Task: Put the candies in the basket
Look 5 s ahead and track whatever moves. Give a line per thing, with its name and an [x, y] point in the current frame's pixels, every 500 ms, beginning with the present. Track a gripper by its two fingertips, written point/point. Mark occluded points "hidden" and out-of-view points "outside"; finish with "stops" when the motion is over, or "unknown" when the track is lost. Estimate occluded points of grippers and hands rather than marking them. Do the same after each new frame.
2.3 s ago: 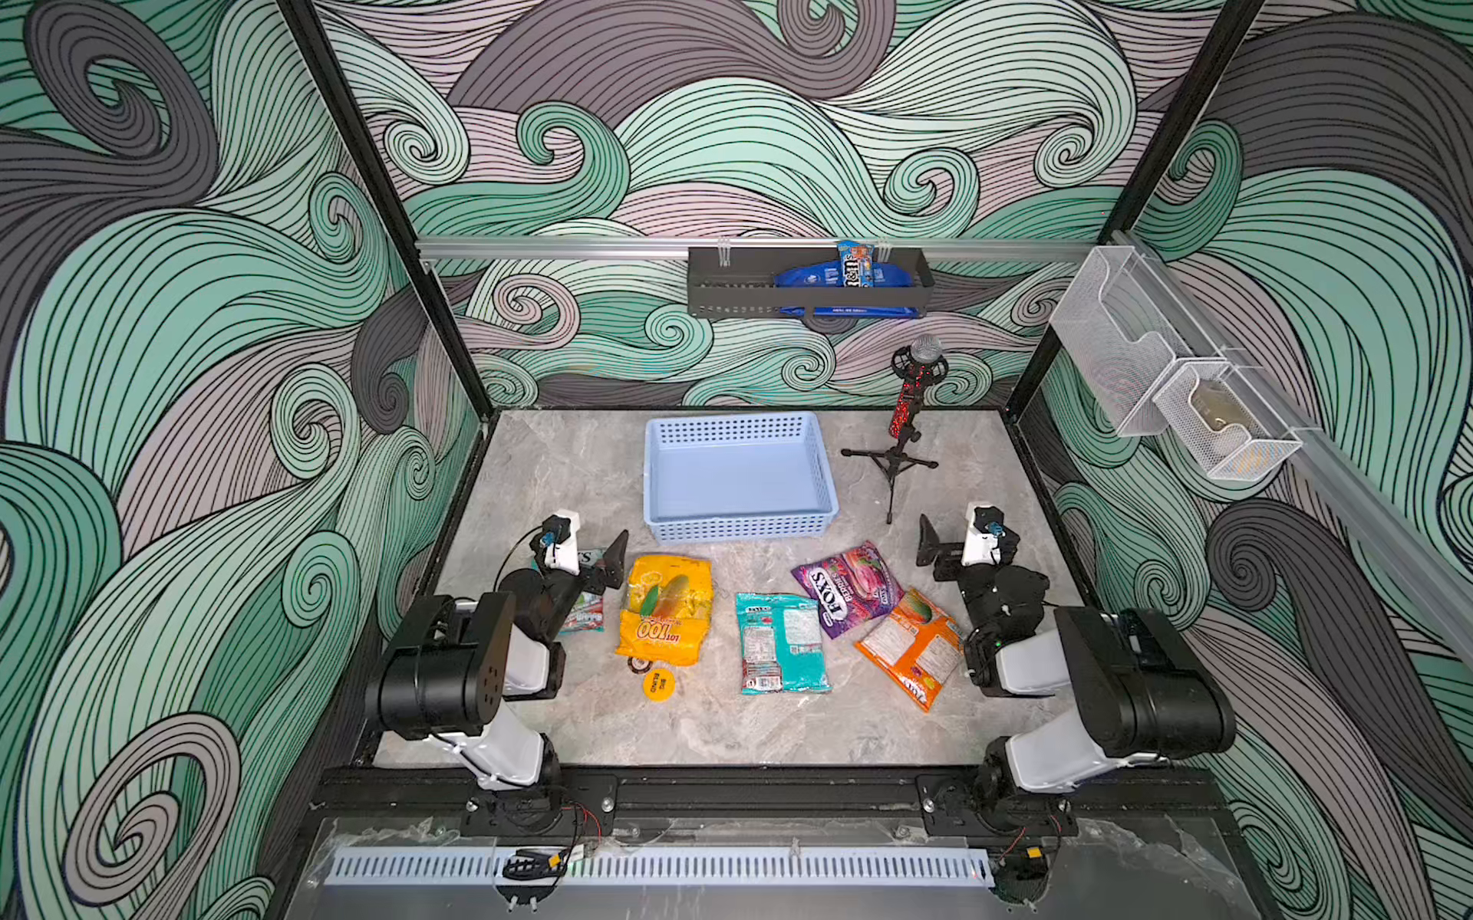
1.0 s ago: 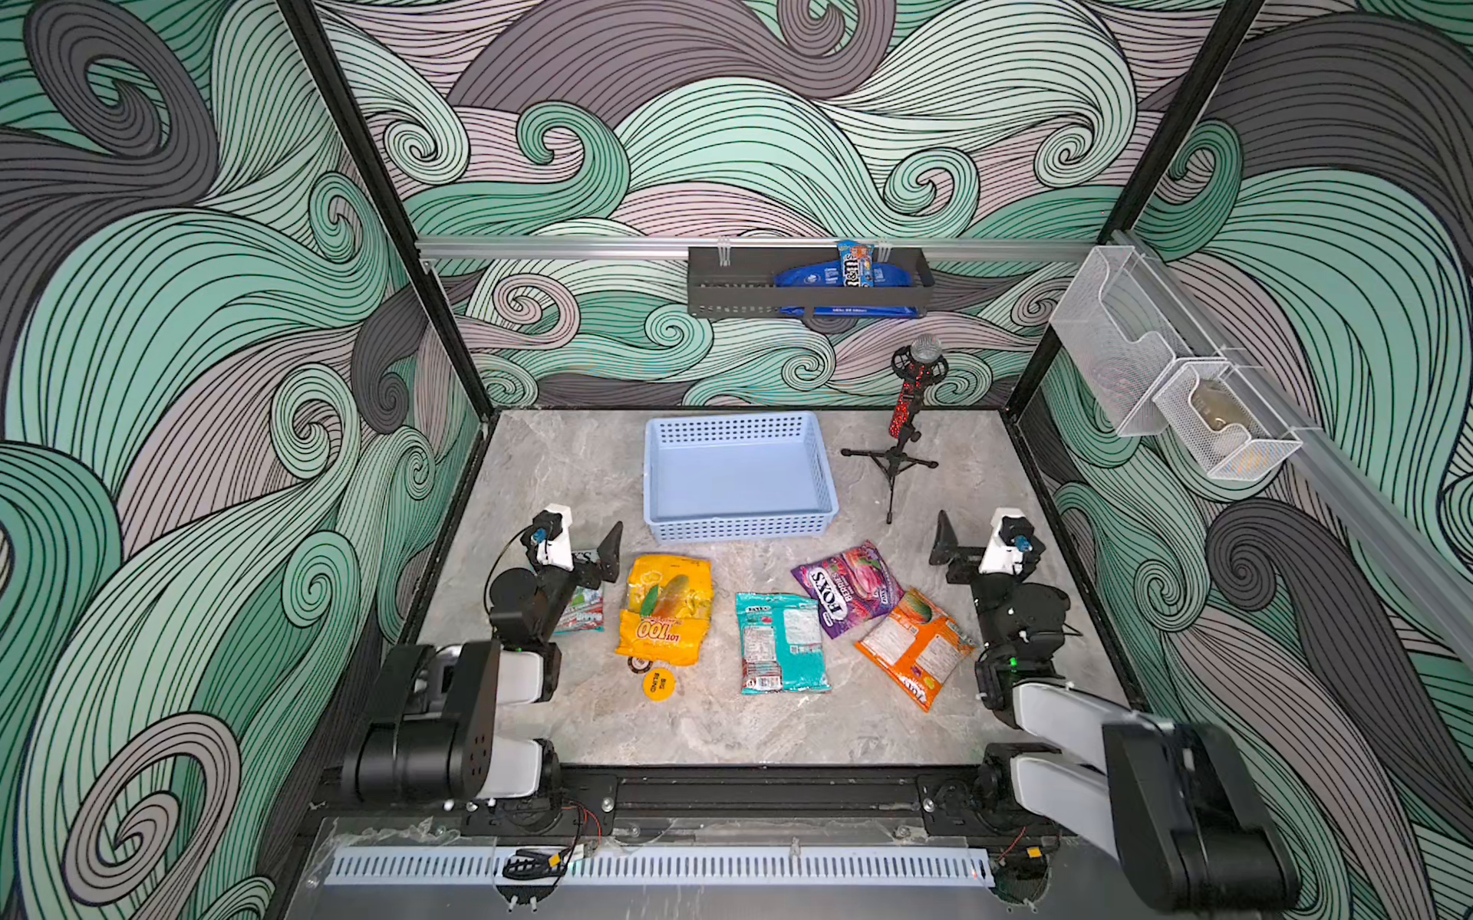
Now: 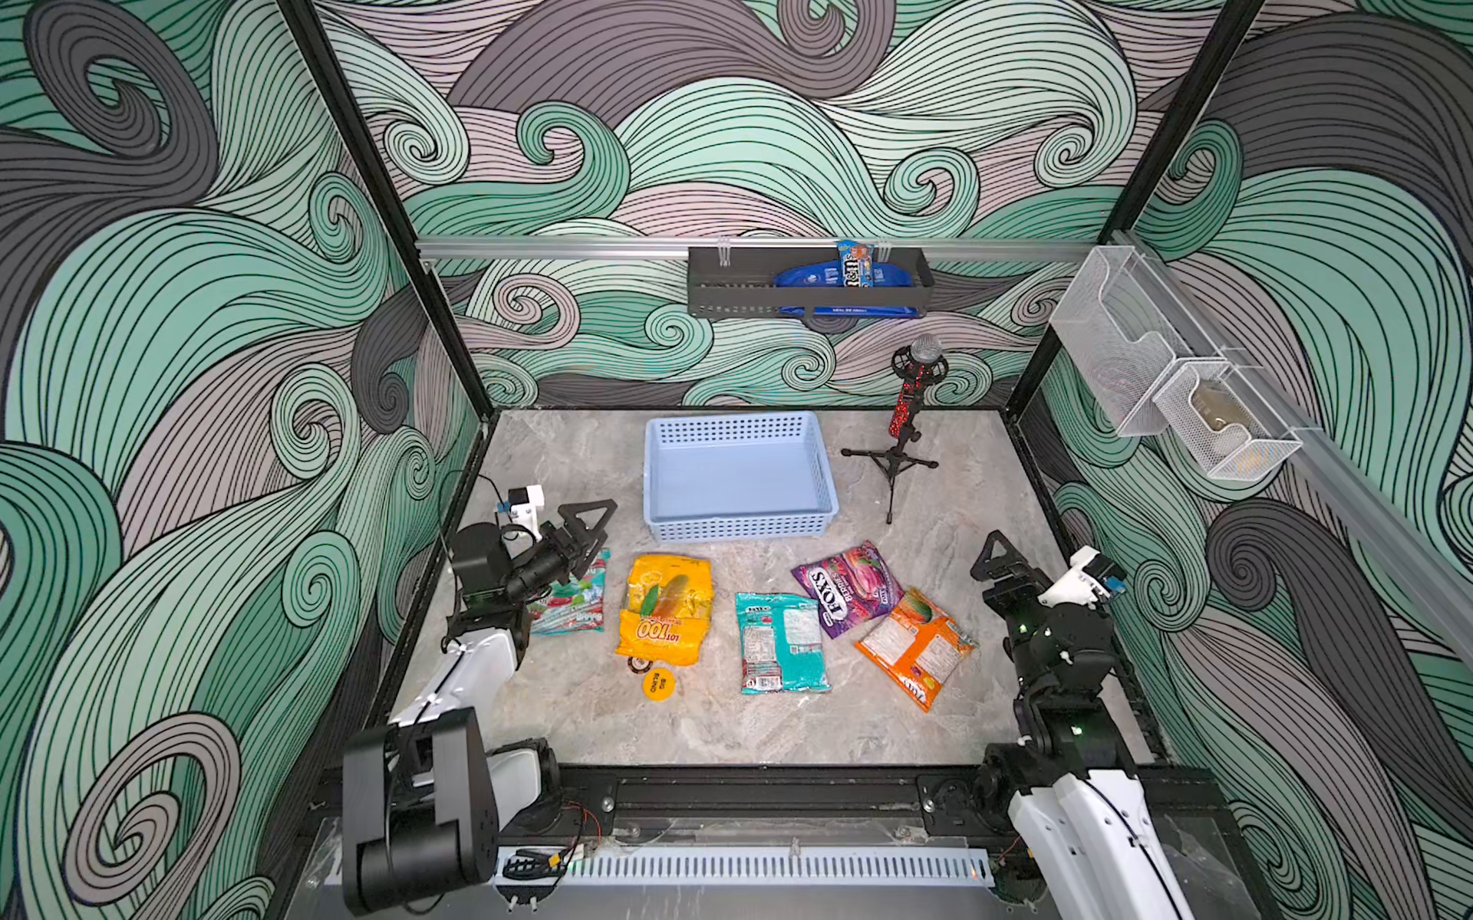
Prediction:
yellow candy bag: [665, 607] [665, 607] [665, 607] [665, 607] [665, 606] [677, 597] [738, 520] [726, 490] [699, 479] [703, 483] [709, 485]
robot's left gripper: [605, 534]/[614, 507] [571, 526]/[595, 500] [547, 531]/[585, 507] [514, 550]/[557, 515] [524, 554]/[565, 520] [579, 573]/[609, 549] [627, 566]/[657, 552] [616, 569]/[650, 550] stops
robot's right gripper: [993, 534]/[1032, 569] [841, 553]/[884, 564] [699, 609]/[735, 606] [685, 622]/[714, 625] [684, 613]/[690, 613] [693, 601]/[697, 601] [747, 527]/[750, 527] [741, 443]/[743, 443] [705, 471]/[708, 471] [685, 459]/[698, 461] [758, 475]/[790, 476]

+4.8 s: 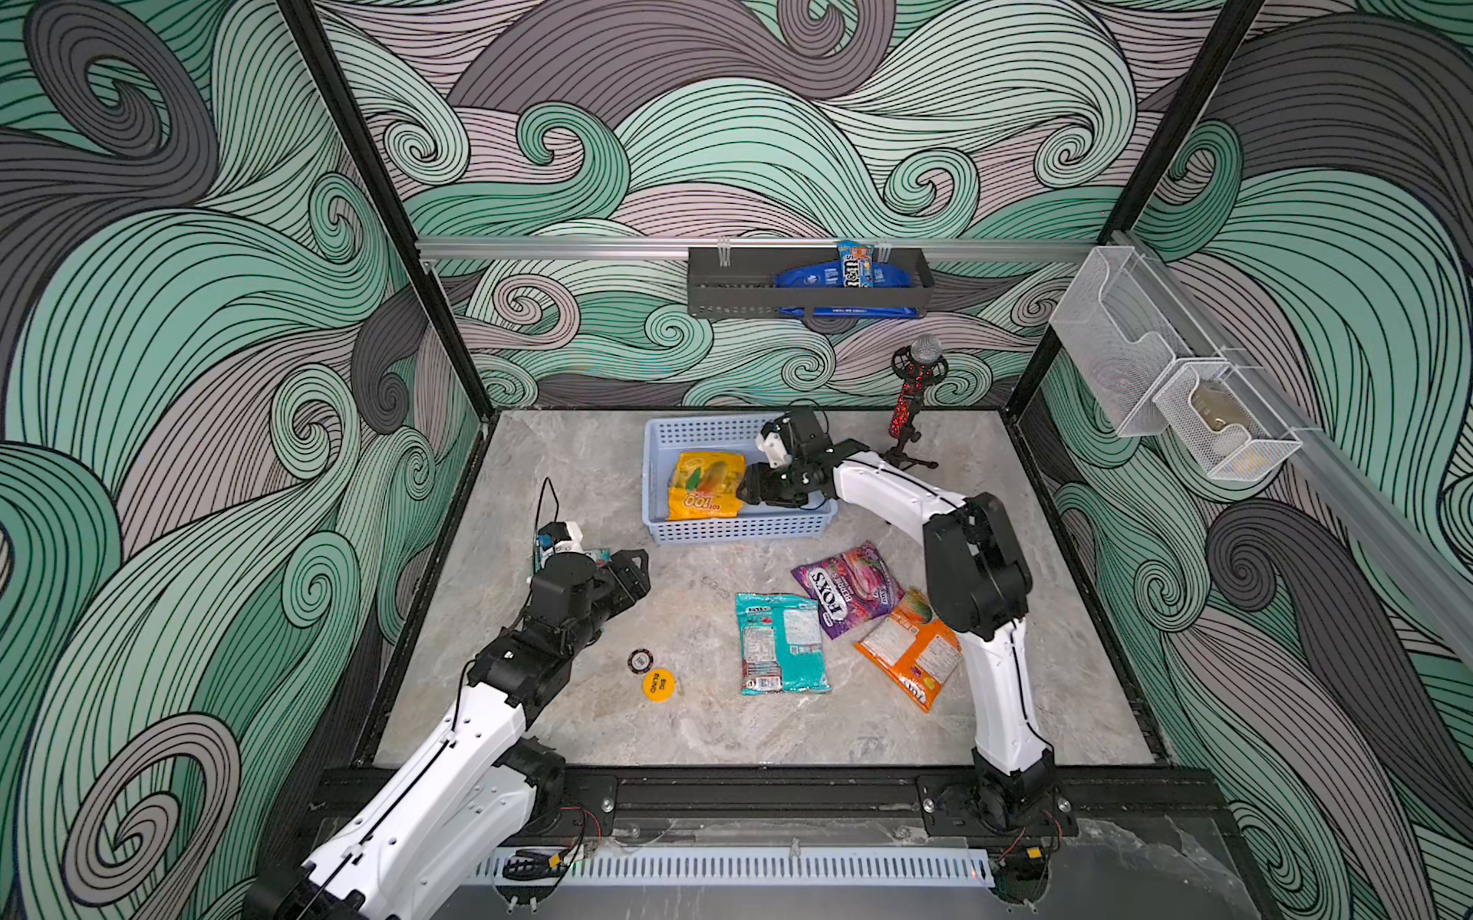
teal candy bag: [780, 642] [780, 642] [780, 642] [769, 643] [752, 643] [755, 614] [783, 508] [793, 456] [762, 469] stops
robot's left gripper: [610, 575]/[645, 554] [628, 583]/[661, 562] [641, 596]/[671, 575] stops
robot's right gripper: [739, 493]/[764, 495] [787, 567]/[825, 562] [818, 653]/[847, 662] [793, 646]/[824, 654] [784, 641]/[790, 642] [780, 613]/[780, 613] [821, 496]/[821, 496] [801, 439]/[801, 439] [775, 457]/[775, 457] [726, 466]/[726, 466] [770, 469]/[798, 473]

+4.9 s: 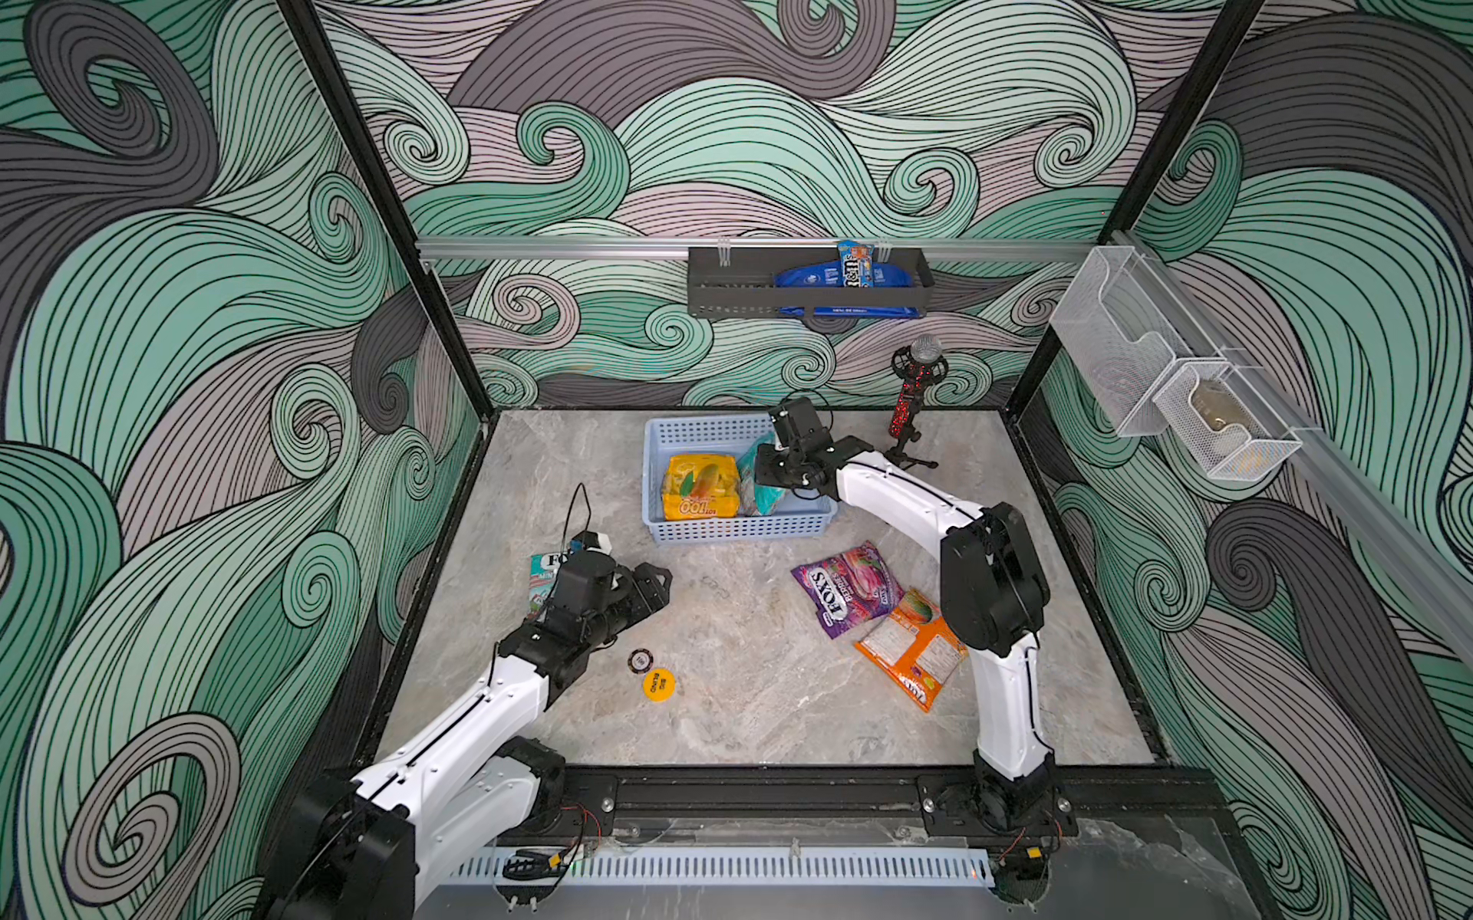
orange candy bag: [916, 646] [916, 646] [916, 646] [916, 646] [915, 646] [913, 645] [918, 623] [910, 522] [796, 449] [778, 478] [780, 485]
robot's left gripper: [636, 594]/[669, 575] [636, 595]/[669, 575] [671, 575]/[699, 564] [725, 599]/[753, 595] [792, 617]/[823, 621] [780, 614]/[814, 617] [722, 585]/[757, 576] [623, 571]/[653, 545] [614, 583]/[643, 554] stops
robot's right gripper: [764, 467]/[770, 468] [765, 469]/[800, 473] [825, 516]/[868, 522] [893, 628]/[921, 663] [918, 618]/[953, 665] [925, 641]/[952, 677] [931, 635]/[936, 641] [931, 502]/[934, 505] [799, 433]/[802, 434] [763, 441]/[775, 441] [828, 462]/[880, 470]

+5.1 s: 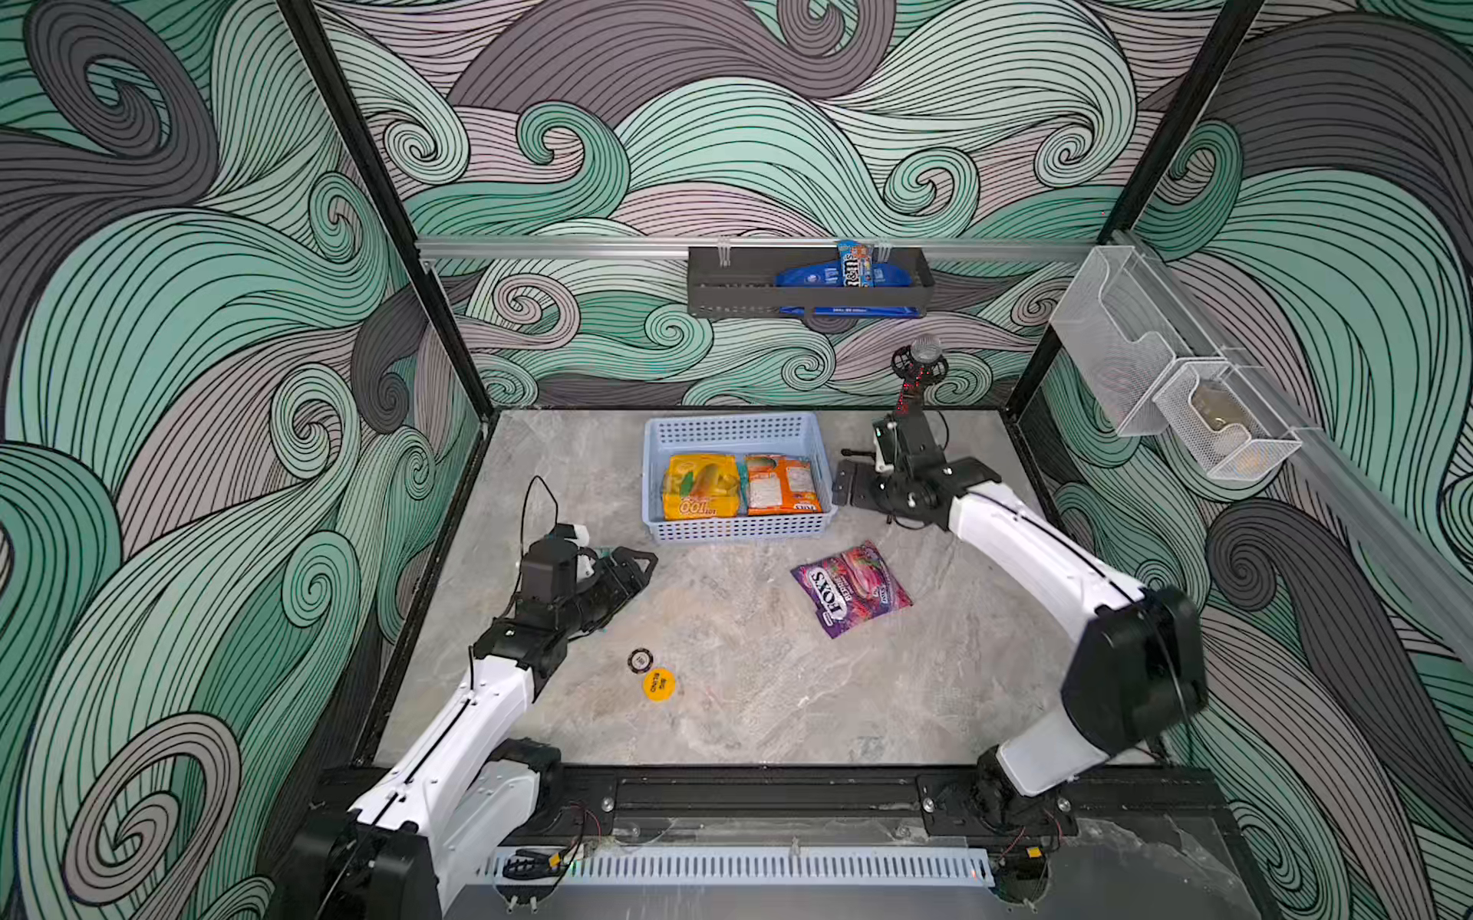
purple Fox's candy bag: [849, 586] [849, 586] [849, 586] [849, 588] [854, 588] [859, 568] [745, 476] [671, 461] [679, 484] stops
robot's left gripper: [630, 584]/[656, 559] [697, 598]/[722, 586] [701, 595]/[727, 583] [695, 598]/[722, 585] [688, 598]/[716, 584] [619, 563]/[645, 536] [580, 587]/[603, 553] [573, 598]/[594, 564] [573, 577]/[593, 547] [571, 569]/[591, 541] [562, 564]/[584, 536]
robot's right gripper: [838, 487]/[891, 498] [864, 603]/[890, 635] [855, 606]/[874, 639] [862, 609]/[868, 619] [875, 605]/[875, 605] [902, 539]/[902, 539] [776, 431]/[776, 431] [677, 456]/[677, 456] [735, 469]/[764, 469] [631, 471]/[655, 468] [669, 500]/[691, 500]

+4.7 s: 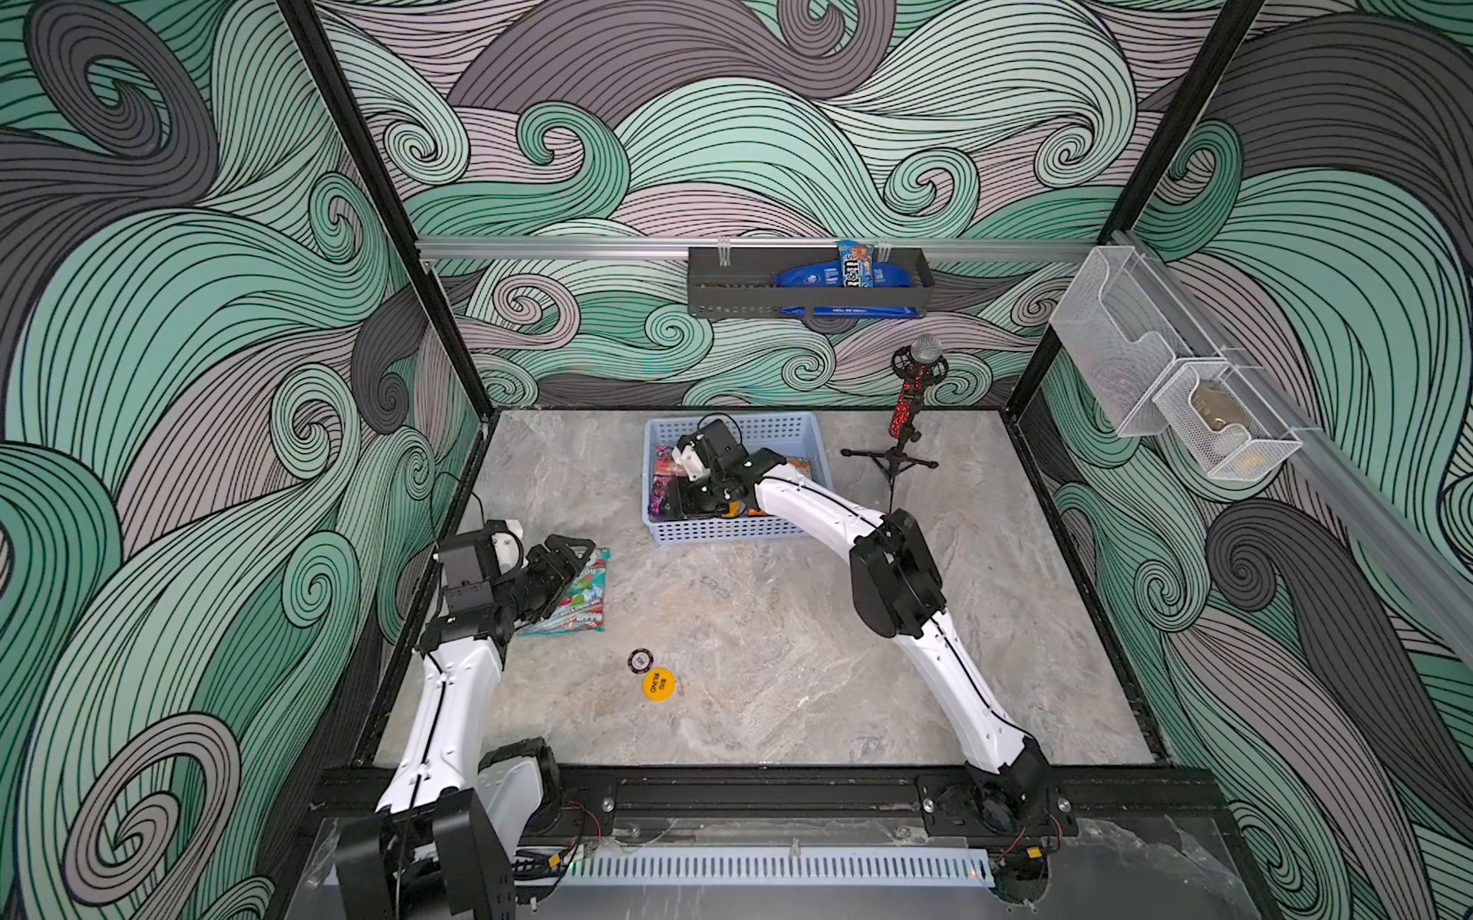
green Fox's candy bag: [566, 591] [566, 591] [566, 591] [562, 593] [563, 593] [625, 593] [749, 591] [814, 541] [795, 468] [775, 472] [778, 481]
robot's left gripper: [571, 574]/[591, 545] [545, 567]/[569, 535] [500, 589]/[525, 546] [505, 592]/[529, 550] [517, 593]/[542, 553] [542, 575]/[568, 544] [666, 582]/[690, 570] [692, 574]/[721, 563] [659, 573]/[693, 558] stops
robot's right gripper: [664, 508]/[686, 507] [657, 500]/[683, 498] [576, 594]/[612, 583] [578, 595]/[614, 590] [592, 589]/[598, 588] [628, 580]/[628, 580] [803, 619]/[803, 619] [856, 564]/[856, 564] [803, 457]/[803, 457] [782, 464]/[782, 464] [793, 461]/[824, 462]

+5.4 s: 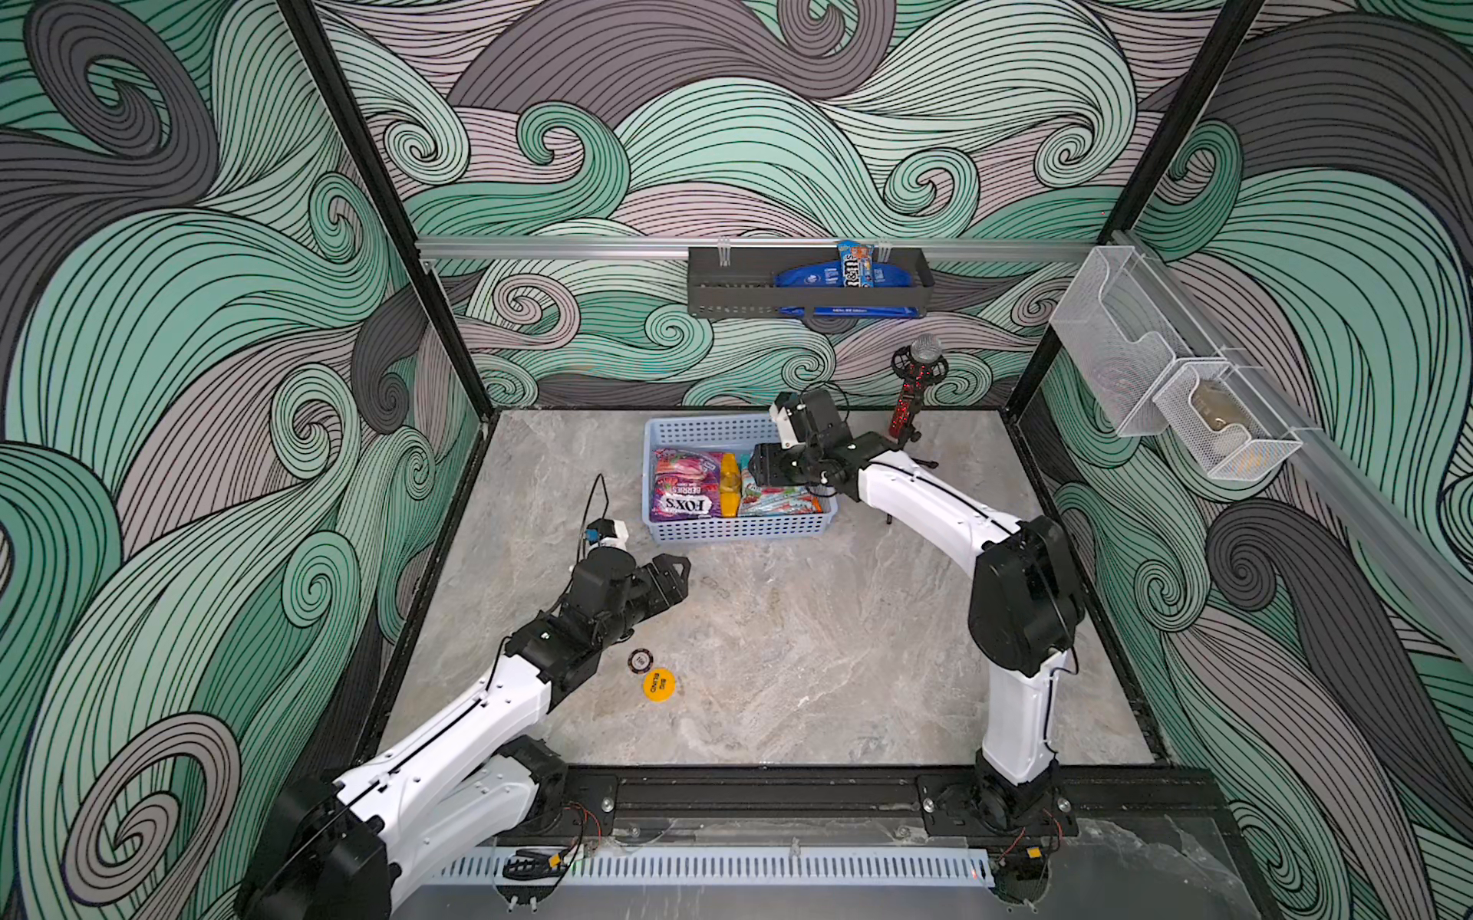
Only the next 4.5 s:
robot's left gripper: [650, 578]/[686, 561] [612, 555]/[645, 531] [612, 561]/[644, 538] [614, 562]/[647, 540] [620, 565]/[653, 542] [592, 508]/[636, 484] [538, 555]/[597, 543] [529, 552]/[586, 540] [533, 530]/[589, 518] [533, 529]/[589, 518]
robot's right gripper: [754, 466]/[785, 466] [742, 489]/[770, 489] [702, 489]/[728, 492] [709, 488]/[709, 488] [714, 472]/[728, 473] [783, 452]/[833, 451] [907, 551]/[967, 547] [932, 524]/[992, 529] stops

